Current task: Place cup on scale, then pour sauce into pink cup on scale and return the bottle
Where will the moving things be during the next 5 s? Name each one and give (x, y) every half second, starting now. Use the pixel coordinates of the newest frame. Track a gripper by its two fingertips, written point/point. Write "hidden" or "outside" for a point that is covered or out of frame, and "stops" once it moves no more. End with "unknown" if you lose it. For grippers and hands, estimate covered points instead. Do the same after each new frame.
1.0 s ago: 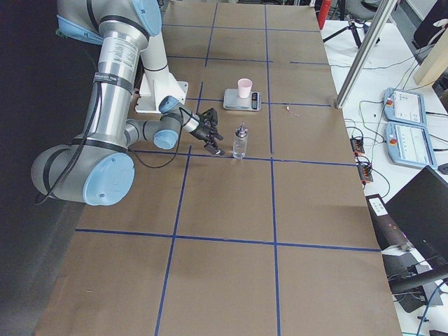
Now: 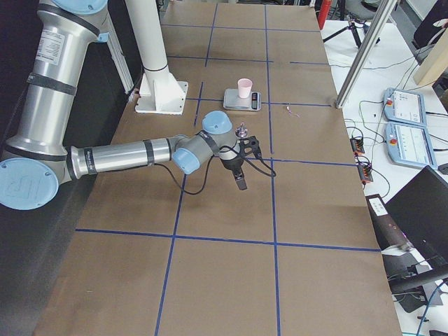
long reacher stick with green handle: hidden hidden hidden hidden hidden hidden hidden hidden hidden (421, 60) (409, 58)
robot's right gripper: (239, 170)/(244, 188) (243, 187)/(244, 208) (228, 205)/(224, 227) (229, 207)/(226, 229) (230, 205)/(228, 227) (232, 202)/(230, 225) (233, 198)/(230, 221) (233, 198)/(231, 221) stops

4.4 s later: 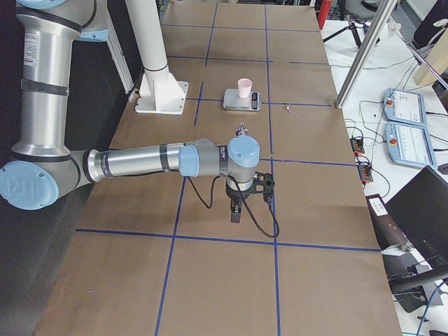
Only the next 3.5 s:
long reacher stick with green handle: (423, 60) (411, 58) (400, 56) (396, 60) (399, 70) (402, 77) stops

